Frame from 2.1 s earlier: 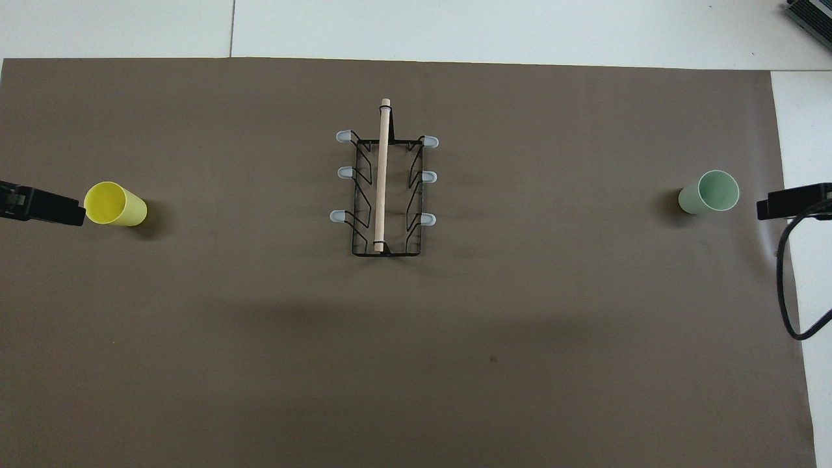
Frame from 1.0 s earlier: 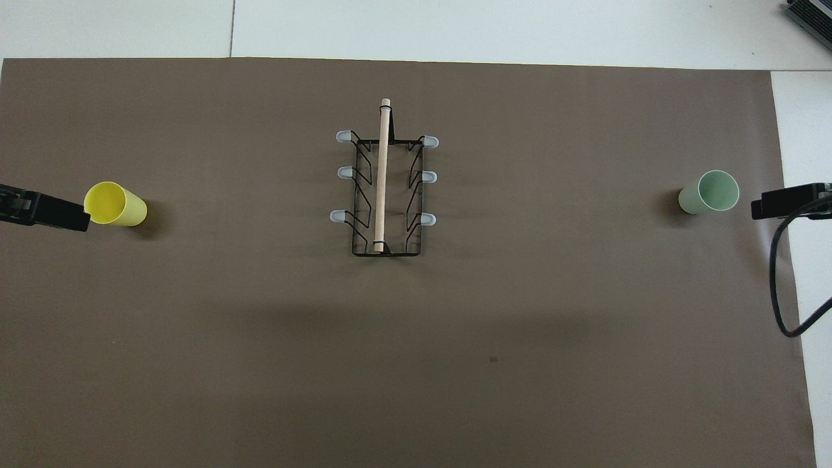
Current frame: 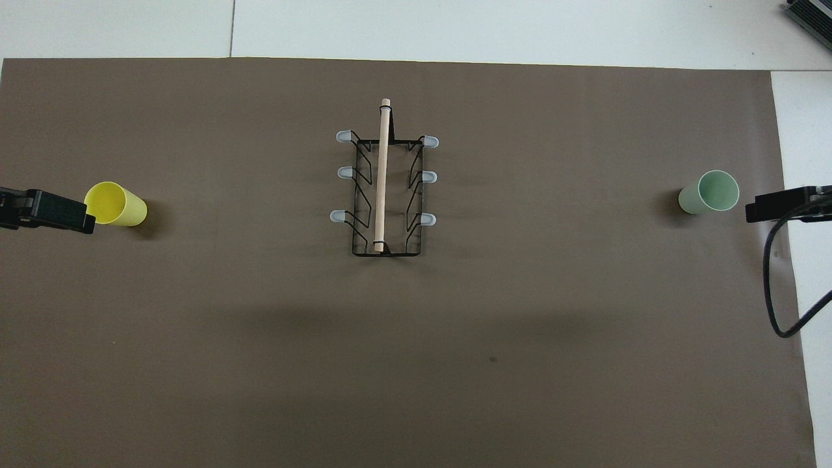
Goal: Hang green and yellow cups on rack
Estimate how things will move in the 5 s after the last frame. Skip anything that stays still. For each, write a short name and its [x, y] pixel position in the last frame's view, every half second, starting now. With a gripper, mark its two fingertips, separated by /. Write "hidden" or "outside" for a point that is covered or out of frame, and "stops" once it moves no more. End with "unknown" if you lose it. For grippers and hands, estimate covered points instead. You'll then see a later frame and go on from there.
robot's left gripper: [86, 224]/[16, 222] [77, 203]/[17, 227] [74, 169]/[32, 218] [59, 151]/[35, 210] [65, 144]/[53, 201] [69, 140]/[68, 191] [69, 160]/[73, 207] [87, 190]/[92, 234] [91, 186]/[105, 228] [101, 193]/[119, 232] [114, 189]/[132, 229]
robot's right gripper: [827, 211]/[754, 213] [827, 211]/[754, 213] [794, 219]/[722, 228] [754, 216]/[692, 237] [768, 201]/[728, 250] [738, 198]/[720, 256] [707, 190]/[704, 246] [690, 190]/[696, 240] [674, 190]/[679, 237] [669, 181]/[678, 226] [678, 177]/[688, 221]

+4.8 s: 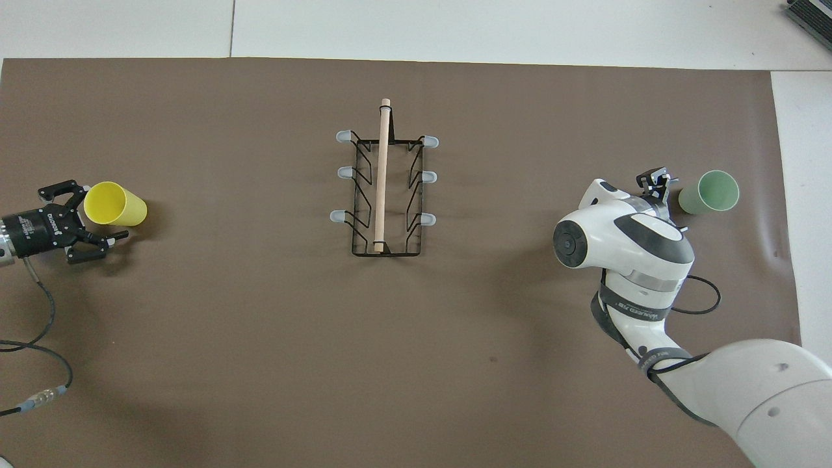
yellow cup: [116, 204] [117, 203] [118, 201] [99, 180] [97, 154] [108, 142] [130, 144] [199, 146] [269, 160] [308, 184] [316, 189]
robot's left gripper: [106, 191]/[125, 230] [122, 185]/[139, 226] [129, 185]/[143, 217] [112, 163]/[126, 195] [109, 132]/[117, 168] [117, 120]/[111, 158] [138, 115]/[119, 152] [211, 116]/[184, 146] [293, 136]/[262, 155] [326, 165]/[294, 176] [334, 170]/[302, 179]
robot's right gripper: [674, 180]/[682, 224] [679, 174]/[691, 217] [683, 175]/[697, 218] [693, 177]/[705, 220] [698, 174]/[712, 216] [702, 177]/[716, 218] [703, 179]/[715, 214] [704, 181]/[715, 210] [701, 177]/[712, 206] [694, 175]/[698, 207] [638, 176]/[633, 211]

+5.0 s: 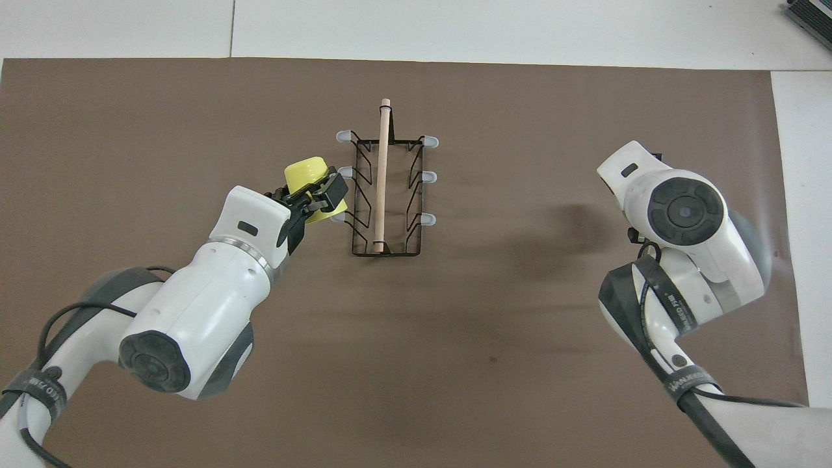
yellow cup: [316, 189] [321, 193] [320, 195] [315, 195] [321, 195] [331, 193] [334, 209] [339, 226] [345, 230] stops
pale green cup: hidden [611, 194] [580, 193] [553, 188] [541, 177] [534, 175] [505, 191] [491, 199] [472, 206] [458, 208] [443, 206]
robot's left gripper: [334, 170]/[302, 179] [339, 174]/[309, 182] [341, 178]/[311, 183] [335, 179]/[304, 181] [341, 178]/[310, 179] [350, 175]/[320, 177] [353, 191]/[324, 193] [357, 204]/[328, 206] [360, 209]/[329, 212] [358, 197]/[312, 206] [299, 173]/[240, 178]
robot's right gripper: [640, 176]/[635, 211] [612, 175]/[600, 211] [585, 175]/[568, 211] [550, 170]/[533, 207] [538, 158]/[520, 196] [531, 152]/[511, 191] [504, 167]/[483, 203] [489, 177]/[467, 211] [468, 184]/[445, 217] [460, 184]/[435, 215] [446, 185]/[421, 215]

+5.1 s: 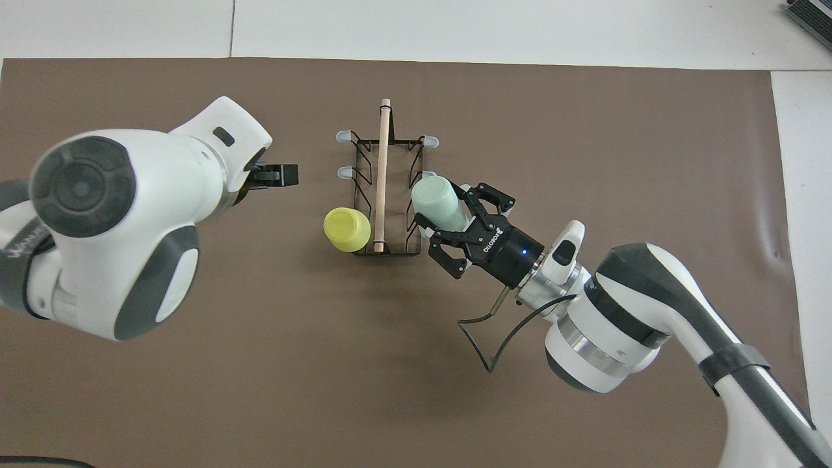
pale green cup: [439, 205] [434, 202] [425, 202] [424, 202] [421, 220] stops
robot's left gripper: [278, 173]/[218, 174] [160, 184]/[95, 177] [121, 202]/[52, 192] [114, 207]/[44, 197] stops
robot's right gripper: [442, 184]/[417, 214] [437, 180]/[412, 210] [427, 180]/[403, 209] [426, 180]/[402, 209] [435, 177]/[402, 218] [443, 181]/[410, 218] [448, 185]/[415, 220] [445, 191]/[411, 225] [449, 193]/[411, 224] [459, 194]/[417, 223] [486, 170]/[442, 206]

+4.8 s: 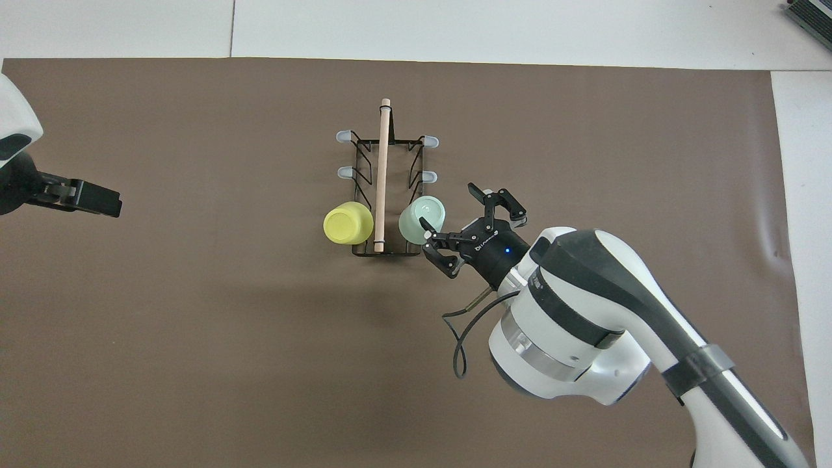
robot's right gripper: [467, 188]/[423, 220] [509, 150]/[468, 190] [537, 126]/[502, 173] [547, 115]/[516, 165] [567, 107]/[544, 158] [558, 116]/[534, 168] [554, 129]/[524, 178] [584, 169]/[555, 211] [623, 213]/[589, 247] [665, 246]/[625, 272] [712, 265]/[659, 276]

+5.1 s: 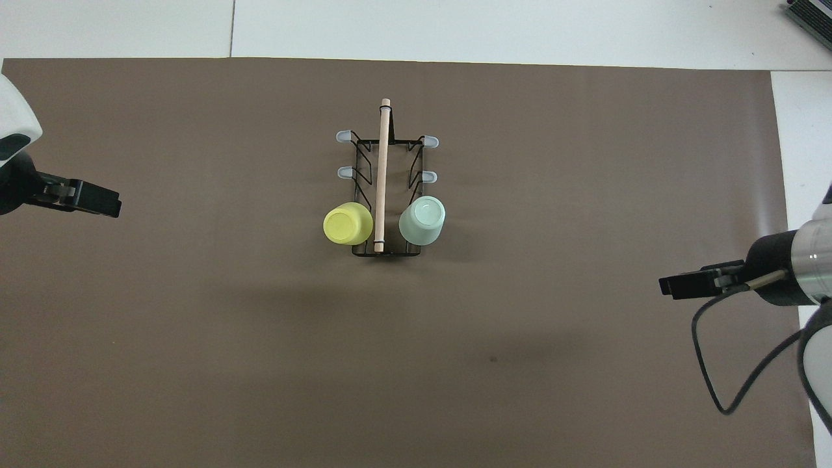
robot's right gripper: [720, 272]/[665, 284] [766, 286]/[704, 299] [809, 299]/[741, 313] outside/[772, 306] outside/[784, 282] [822, 248]/[759, 260] [820, 248]/[753, 253] [824, 241]/[756, 245] [827, 232]/[758, 236] [822, 227]/[754, 230] [815, 226]/[748, 229]

